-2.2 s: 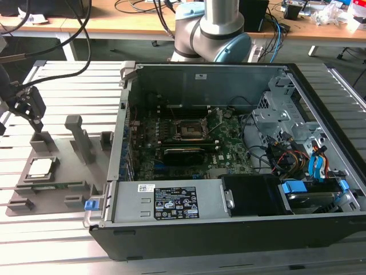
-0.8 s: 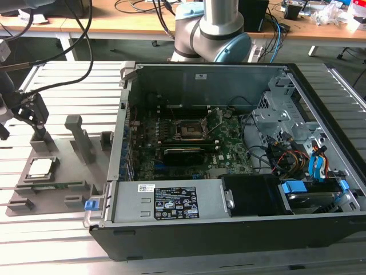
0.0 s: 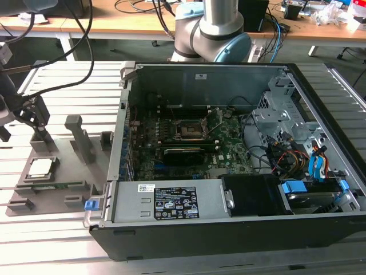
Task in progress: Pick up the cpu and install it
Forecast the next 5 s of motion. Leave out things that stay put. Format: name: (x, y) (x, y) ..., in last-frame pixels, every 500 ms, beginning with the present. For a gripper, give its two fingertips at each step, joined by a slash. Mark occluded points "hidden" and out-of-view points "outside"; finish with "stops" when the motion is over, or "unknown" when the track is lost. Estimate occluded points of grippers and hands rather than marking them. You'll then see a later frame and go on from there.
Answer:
gripper: (50, 145)/(19, 148) (51, 146)/(20, 149) (52, 147)/(21, 150) (52, 149)/(22, 153) (53, 151)/(22, 155) (54, 152)/(23, 156) (55, 154)/(24, 157) (56, 155)/(25, 159) (57, 158)/(28, 161) (60, 162)/(31, 166) (61, 169)/(32, 172)

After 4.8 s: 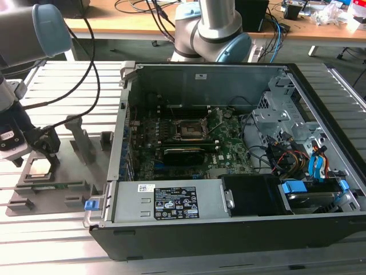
gripper: (60, 167)/(31, 171) (62, 170)/(34, 173) (64, 171)/(35, 174) (64, 172)/(36, 175) (65, 172)/(36, 176) (62, 174)/(41, 176) stops

